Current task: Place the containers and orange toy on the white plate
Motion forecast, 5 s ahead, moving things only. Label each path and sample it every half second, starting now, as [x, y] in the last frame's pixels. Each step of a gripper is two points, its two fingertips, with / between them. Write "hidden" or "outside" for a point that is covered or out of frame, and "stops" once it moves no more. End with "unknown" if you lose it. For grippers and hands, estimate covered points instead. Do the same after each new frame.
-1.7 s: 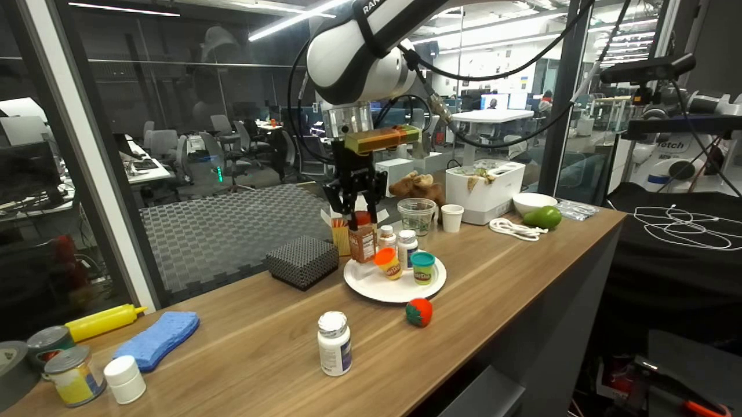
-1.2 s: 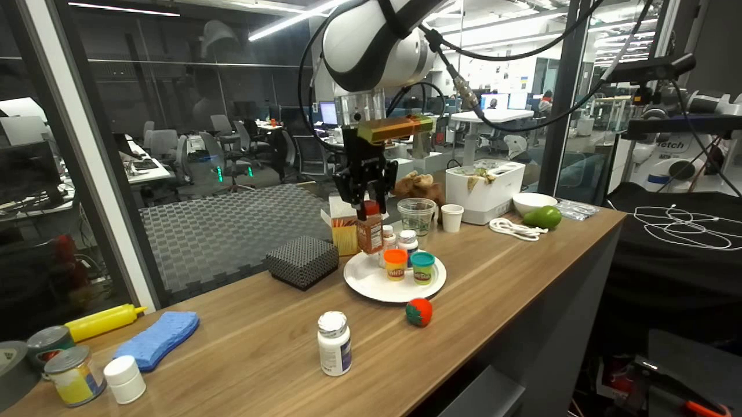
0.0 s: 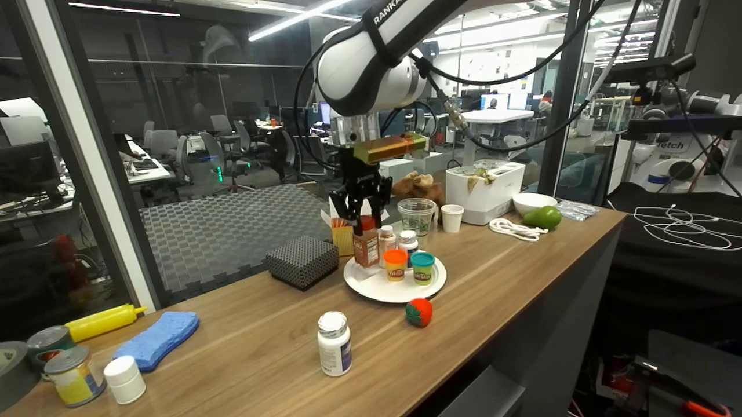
gripper: [378, 228]/[361, 235] [380, 230]/[364, 237] [383, 236]/[368, 243] [385, 232]/[358, 244] [364, 205]/[326, 220] [385, 249]/[341, 273] [390, 296]/[344, 328] [379, 309]/[334, 346] [368, 311]/[328, 348] [358, 318]/[319, 355] [343, 329]/[320, 350]

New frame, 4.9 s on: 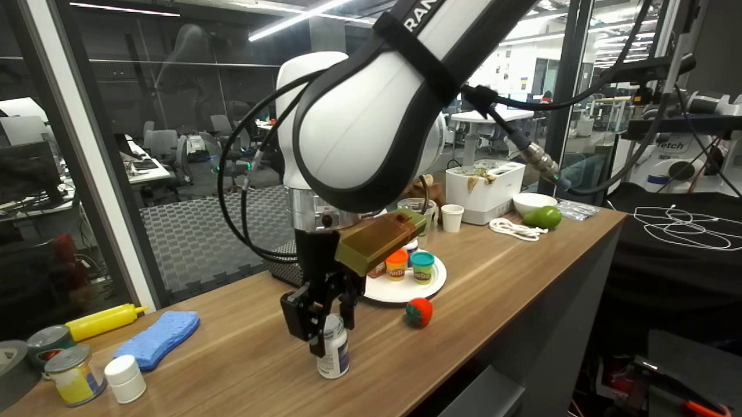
white pill bottle with purple label: [332, 346] [325, 341] [319, 285] [341, 259] [373, 245] [379, 254] [382, 267] stops
gripper: [347, 326]/[318, 353] [339, 323]/[318, 342] [332, 282]/[311, 297] [351, 222]/[330, 230] [385, 231]/[367, 239] [390, 248]/[371, 254] [394, 262]/[374, 268] [402, 252]/[365, 263] [414, 249]/[372, 259] [442, 271]/[399, 285] [445, 285]/[404, 297]

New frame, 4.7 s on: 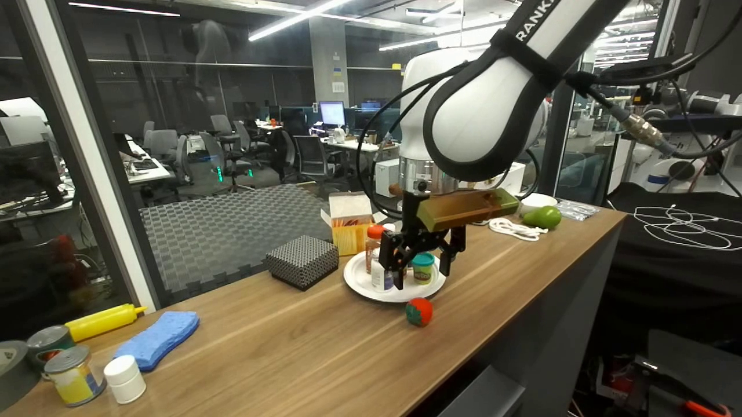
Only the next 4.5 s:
orange plush toy with green top: [419, 312] [419, 312] [419, 312] [416, 305] [414, 298] [411, 280] [406, 278] stops
gripper: [442, 274]/[400, 287] [447, 293]/[405, 305] [446, 311]/[405, 324] [434, 313]/[409, 321] [426, 305]/[402, 314] [422, 285]/[398, 293] [421, 268]/[393, 275] [425, 261]/[386, 270] [453, 231]/[414, 247] [493, 186]/[454, 206]

